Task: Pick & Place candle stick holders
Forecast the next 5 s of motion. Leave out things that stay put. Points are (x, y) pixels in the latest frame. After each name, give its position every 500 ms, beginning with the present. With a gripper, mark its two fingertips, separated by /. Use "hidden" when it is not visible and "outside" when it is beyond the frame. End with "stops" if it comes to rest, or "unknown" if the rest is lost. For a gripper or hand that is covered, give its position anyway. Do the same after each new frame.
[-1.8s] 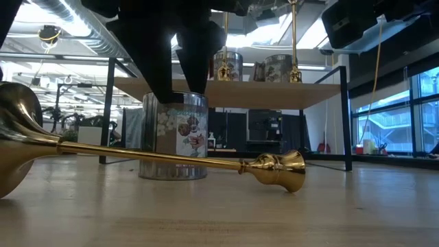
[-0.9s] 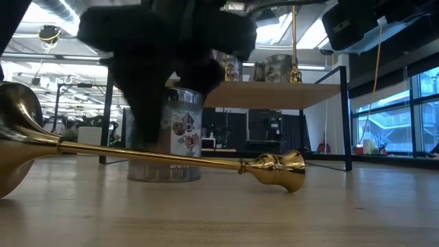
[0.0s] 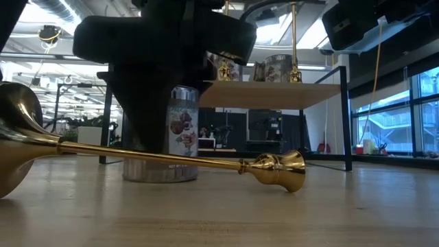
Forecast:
silver candle jar with floral label: (162, 134) (160, 133) (149, 133) (149, 118) (149, 102) (134, 38) (141, 10) (150, 18) (159, 27) (165, 44) (170, 58)
robot's left gripper: (185, 138)/(155, 157) (184, 142)/(158, 159) (170, 174)/(132, 200) (170, 168)/(142, 186) (177, 133)/(154, 140) (159, 71)/(139, 63) (157, 30)/(152, 22) (163, 29)/(162, 22) (169, 44)/(175, 34) (170, 71)/(178, 63) (176, 82)/(184, 74)
robot's right gripper: outside outside/(340, 0) outside/(341, 1) outside/(341, 1) outside/(340, 1) outside/(339, 2) outside/(334, 5) outside/(333, 12) outside/(325, 3) outside/(328, 1) outside/(329, 2)

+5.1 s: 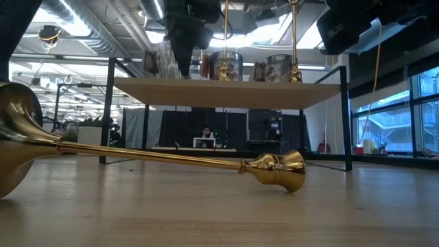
robot's left gripper: (176, 82)/(183, 74) (175, 82)/(183, 73) (173, 83)/(181, 75) (174, 88)/(181, 82) (171, 88)/(179, 82) (171, 88)/(180, 81) (169, 87)/(175, 81) (166, 78)/(171, 71) (163, 63)/(169, 52) (180, 39)/(189, 16) (176, 38)/(185, 26)

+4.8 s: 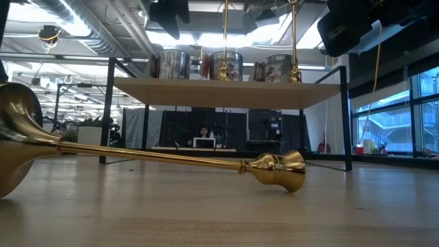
robot's left gripper: (177, 39)/(185, 23) (168, 37)/(174, 30) (164, 57)/(168, 55) (160, 50)/(160, 42) (163, 44)/(166, 45) (158, 49)/(161, 52) (163, 51)/(164, 53) (181, 49)/(184, 48) (181, 55)/(185, 53) (178, 57)/(182, 55) (178, 64)/(182, 62)
robot's right gripper: outside/(329, 5) outside/(331, 7) outside outside outside outside outside outside stops

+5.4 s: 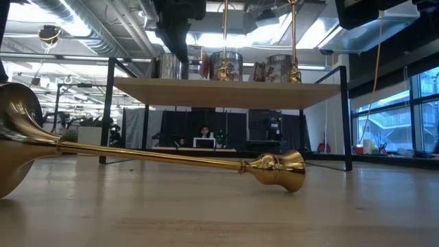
robot's left gripper: (180, 66)/(182, 65) (175, 59)/(175, 59) (174, 53)/(174, 52) (176, 53)/(177, 52) (183, 53)/(186, 50) (186, 62)/(190, 59) (184, 62)/(185, 61) (180, 60)/(181, 60) (177, 57)/(177, 57) (183, 56)/(183, 55) (180, 44)/(181, 42)

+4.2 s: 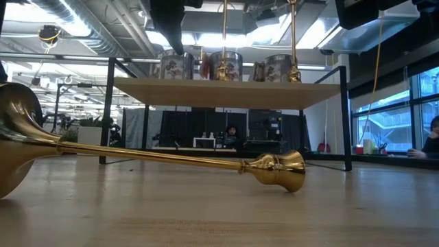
robot's left gripper: (179, 56)/(179, 56) (183, 56)/(183, 55) (180, 25)/(181, 22) outside outside outside outside outside outside outside outside
robot's right gripper: outside outside outside outside outside outside outside/(273, 32) (207, 57)/(192, 77) (216, 94)/(201, 108) (201, 116)/(190, 125) (192, 120)/(189, 125)

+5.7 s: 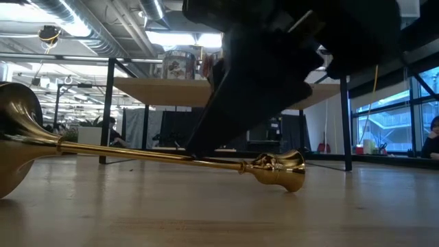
gold candlestick holder: (145, 154) (145, 154) (145, 154) (145, 154) (145, 132) (150, 96) (159, 50) hidden hidden hidden hidden
robot's right gripper: (191, 153)/(190, 150) (193, 169)/(192, 165) (194, 188)/(193, 181) (192, 197)/(192, 194) (189, 190)/(190, 188) (184, 125)/(184, 124) (198, 76)/(198, 75) outside outside outside outside

